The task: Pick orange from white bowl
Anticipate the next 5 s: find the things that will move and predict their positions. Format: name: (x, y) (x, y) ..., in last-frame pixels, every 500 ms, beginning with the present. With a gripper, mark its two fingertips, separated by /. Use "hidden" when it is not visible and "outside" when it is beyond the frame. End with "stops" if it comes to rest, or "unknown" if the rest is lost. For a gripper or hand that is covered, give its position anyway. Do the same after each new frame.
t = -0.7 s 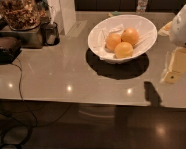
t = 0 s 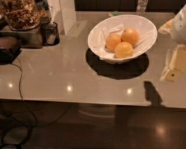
robot gripper: (164, 81)/(159, 31) (152, 64)/(144, 19) (145, 54)/(135, 14) (139, 49)/(129, 12) (134, 43)/(123, 10) (130, 39)/(122, 16) (126, 34)/(121, 22) (124, 33)/(121, 25) (126, 39)/(123, 24) (128, 43)/(125, 24) (130, 44)/(126, 25)

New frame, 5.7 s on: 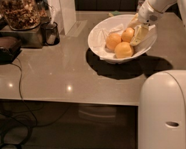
orange: (130, 37) (130, 37) (130, 37) (130, 37) (129, 37) (129, 37) (132, 34) (140, 26) (144, 28) (139, 34) (135, 39)
robot gripper: (132, 45)/(128, 28) (133, 45)/(129, 28) (135, 46)/(130, 29) (133, 47)/(129, 30) (131, 47)/(129, 31) (130, 46)/(129, 31) (131, 43)/(131, 28) (138, 36)/(138, 21) (141, 39)/(142, 23) (137, 44)/(138, 27) (132, 49)/(134, 32)

